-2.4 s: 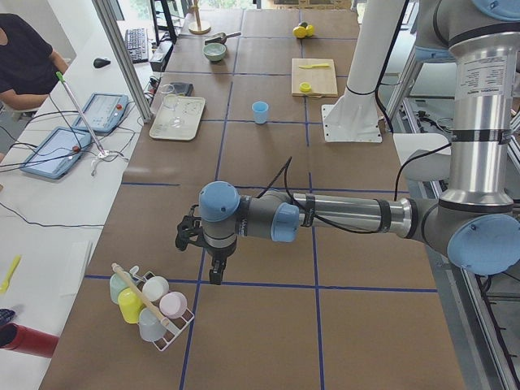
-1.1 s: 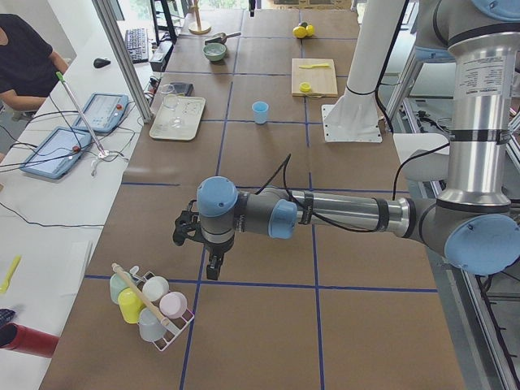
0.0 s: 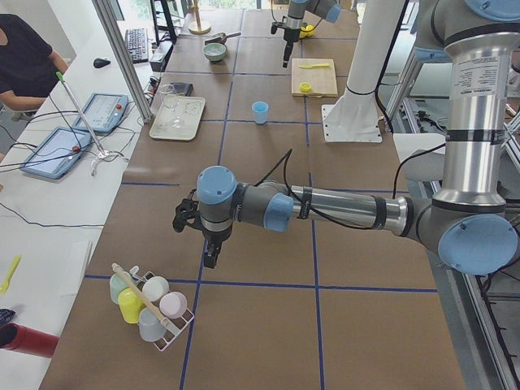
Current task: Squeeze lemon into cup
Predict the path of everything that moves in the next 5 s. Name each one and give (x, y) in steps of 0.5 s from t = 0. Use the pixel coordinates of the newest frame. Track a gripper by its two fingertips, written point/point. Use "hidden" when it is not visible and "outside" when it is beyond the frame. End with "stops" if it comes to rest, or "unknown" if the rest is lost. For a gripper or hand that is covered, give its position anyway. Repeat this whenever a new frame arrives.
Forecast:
robot's right gripper: (286, 70)/(288, 63) (297, 83)/(298, 75) (301, 87)/(301, 79) (303, 90)/(303, 81) (304, 92)/(304, 83) stops

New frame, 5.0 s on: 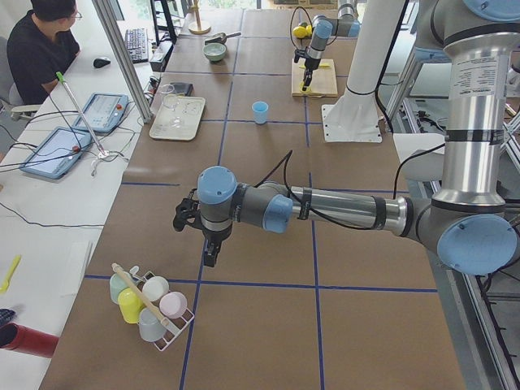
yellow lemon slice: (305, 85) (303, 80) (301, 76) (298, 71) (289, 71) (279, 77) (269, 91) (261, 102) (260, 103) (260, 103) hidden
robot's right gripper: (304, 92)/(304, 86) (303, 90)/(303, 86) (302, 87)/(302, 82) (295, 76)/(296, 72) (286, 70)/(287, 65) (276, 84)/(277, 79) (265, 103)/(267, 97) (257, 109)/(260, 103) stops

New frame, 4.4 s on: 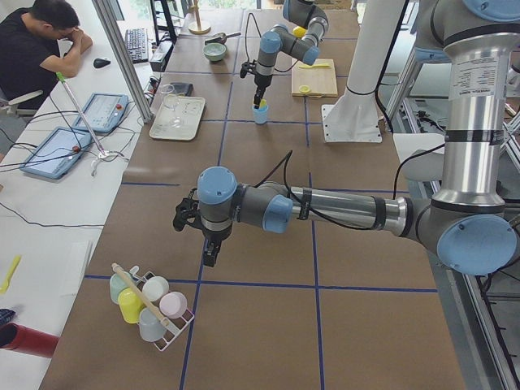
robot's left gripper: (212, 261)/(221, 235) (212, 261)/(221, 234) (208, 254)/(217, 227) (211, 216)/(218, 193) (218, 185)/(224, 165) (232, 189)/(237, 171) (239, 201)/(243, 182) (242, 209)/(246, 191) (244, 210)/(247, 192) stops
robot's right gripper: (257, 109)/(260, 103) (257, 110)/(261, 101) (254, 105)/(258, 94) (250, 83)/(253, 72) (250, 62)/(250, 52) (247, 42)/(246, 34) (248, 28)/(246, 22) (249, 22)/(246, 17) stops

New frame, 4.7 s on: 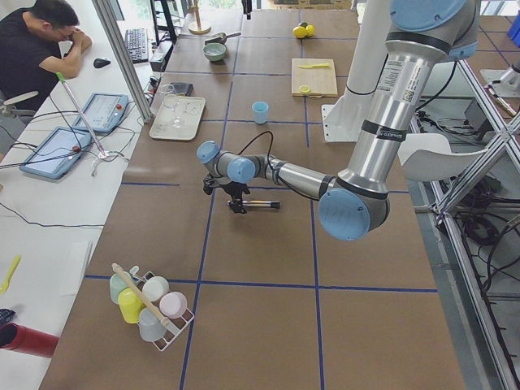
metal muddler with black tip: (253, 204) (252, 202) (251, 201) (242, 172) (233, 144) (226, 118) (233, 104) (240, 91) (246, 82) (247, 84) (249, 87)
robot's left gripper: (245, 213)/(248, 195) (245, 212)/(248, 198) (243, 204)/(244, 199) (231, 185)/(233, 180) (215, 153)/(216, 148) (219, 117)/(220, 112) (231, 88)/(233, 83) (239, 77)/(241, 72) (242, 80)/(244, 76) (244, 80)/(246, 76) (243, 85)/(245, 81)
robot's right gripper: (250, 21)/(246, 16) (250, 21)/(246, 16) (250, 21)/(246, 15) (249, 20)/(246, 15) (249, 20)/(247, 15) (253, 17)/(251, 11) (256, 15)/(256, 10) (257, 16)/(257, 10) (258, 12)/(258, 6) (260, 9)/(259, 4) (260, 8)/(260, 3)

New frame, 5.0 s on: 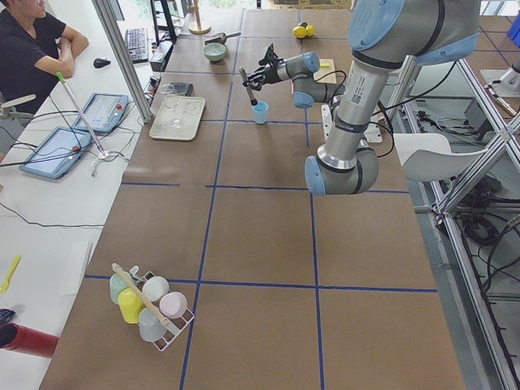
metal muddler with black tip: (249, 87) (251, 92) (254, 98) (255, 93) (253, 88) (246, 93) (238, 98) (239, 108) (251, 126) (259, 144) (263, 164)
robot's left gripper: (243, 85)/(245, 81) (246, 90)/(248, 85) (250, 96)/(251, 92) (250, 95)/(252, 91) (248, 80)/(250, 76) (238, 71)/(240, 67) (229, 88)/(232, 84) (231, 108)/(233, 104) (241, 130)/(242, 125) (254, 145)/(255, 141) (255, 165)/(256, 161)

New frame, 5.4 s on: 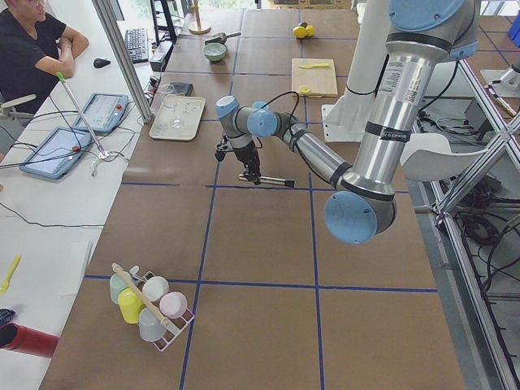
metal muddler with black tip: (266, 180) (266, 194) (263, 201) (260, 208) (257, 214) (257, 216) (257, 217) (257, 217) (257, 217) (257, 217) hidden
robot's left gripper: (258, 185)/(259, 180) (258, 199)/(259, 194) (252, 210)/(253, 205) (249, 216)/(251, 211) (249, 219)/(250, 214) (246, 222)/(249, 208) (230, 211)/(233, 193) (204, 205)/(209, 185) (193, 229)/(201, 206) (206, 262)/(215, 235) (210, 272)/(220, 244)

